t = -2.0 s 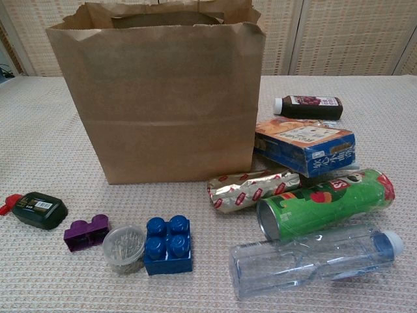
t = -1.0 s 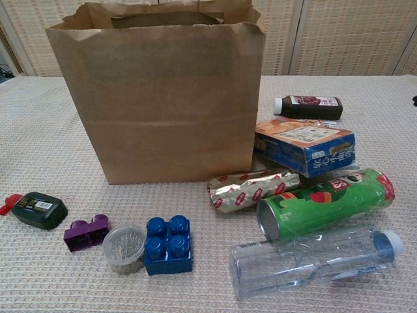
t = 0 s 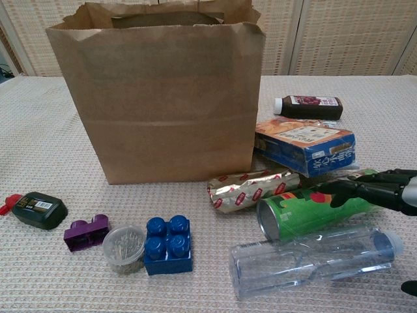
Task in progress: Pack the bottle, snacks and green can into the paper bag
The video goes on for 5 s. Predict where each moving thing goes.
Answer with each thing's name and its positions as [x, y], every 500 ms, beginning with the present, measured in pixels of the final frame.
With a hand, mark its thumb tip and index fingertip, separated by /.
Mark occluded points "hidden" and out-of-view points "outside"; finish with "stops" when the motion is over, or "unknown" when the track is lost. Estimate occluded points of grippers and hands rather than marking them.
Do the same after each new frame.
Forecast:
clear plastic bottle: [313, 260] [313, 260] [314, 261] [322, 266] [330, 216] [325, 77] hidden hidden [191, 6] [150, 18] hidden
green Pringles can: [325, 205] [325, 205] [325, 204] [329, 205] [336, 206] stops
silver and black robot hand: [401, 287]/[317, 189] [370, 301]/[288, 209] [355, 307]/[275, 221] [346, 306]/[281, 234] [338, 247]/[296, 188] [331, 111]/[299, 43] outside outside outside [165, 2]/[153, 0] outside

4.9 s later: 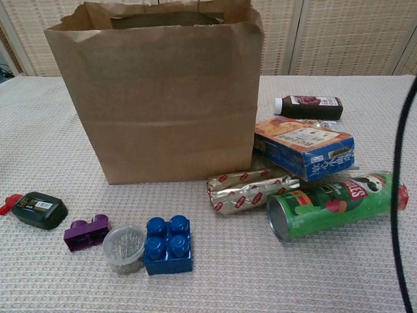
blue and orange cookie box: [303, 147] [303, 147] [303, 147] [303, 147] [303, 147] [299, 143] [323, 93] [355, 5] hidden [184, 1] [208, 7]
silver and black robot hand: outside [373, 127]/[317, 50] [364, 155]/[303, 85] [346, 176]/[285, 114] [331, 178]/[274, 121] [318, 171]/[275, 127] [340, 116]/[312, 72] outside outside outside outside

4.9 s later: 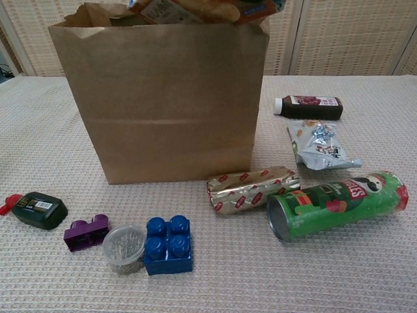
white snack pouch: [319, 147] [319, 147] [319, 147] [319, 147] [319, 147] [319, 147] [319, 146] [312, 144] [310, 141] [348, 71] hidden
silver and black robot hand: outside outside outside outside [350, 126]/[323, 64] [329, 161]/[300, 105] [329, 173]/[303, 120] [321, 172]/[297, 121] [308, 156]/[296, 126] [337, 82]/[334, 51] outside

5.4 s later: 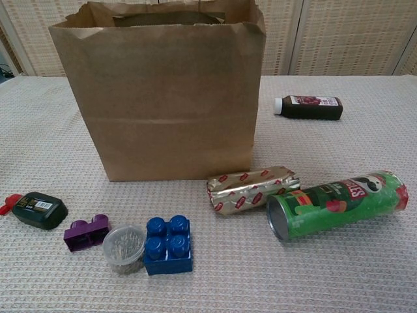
white snack pouch: hidden [222, 3] [227, 8] [235, 6] [236, 5] [225, 4] [222, 4] [222, 10] [222, 14] stops
silver and black robot hand: outside [212, 1]/[208, 0] [225, 16]/[217, 0] [238, 11]/[228, 0] outside outside outside outside [285, 20]/[254, 0] [346, 103]/[294, 46] [381, 197]/[314, 124]

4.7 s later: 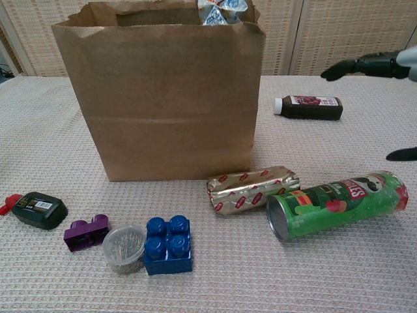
green Pringles can: [336, 205] [336, 205] [344, 209] [350, 182] [354, 108] hidden hidden [175, 2] [114, 25] hidden hidden
gold foil snack pack: [253, 190] [253, 190] [254, 190] [256, 190] [261, 194] stops
silver and black robot hand: [386, 158]/[321, 76] [378, 224]/[310, 156] [370, 230]/[319, 176] [365, 208]/[330, 158] [366, 143]/[349, 77] outside outside outside [143, 1]/[130, 0] outside [346, 110]/[299, 32]

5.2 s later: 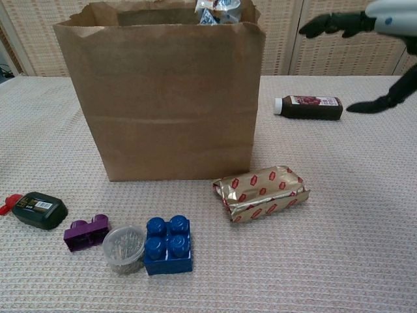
gold foil snack pack: [261, 194] [261, 194] [261, 194] [262, 195] [292, 201] [366, 106] [394, 14] hidden hidden hidden hidden
silver and black robot hand: [346, 110]/[299, 32] [330, 204]/[270, 141] [298, 216]/[243, 160] [270, 224]/[223, 173] [271, 211]/[246, 174] [337, 109]/[322, 66] [377, 5]/[358, 0] outside outside outside [316, 2]/[280, 0]

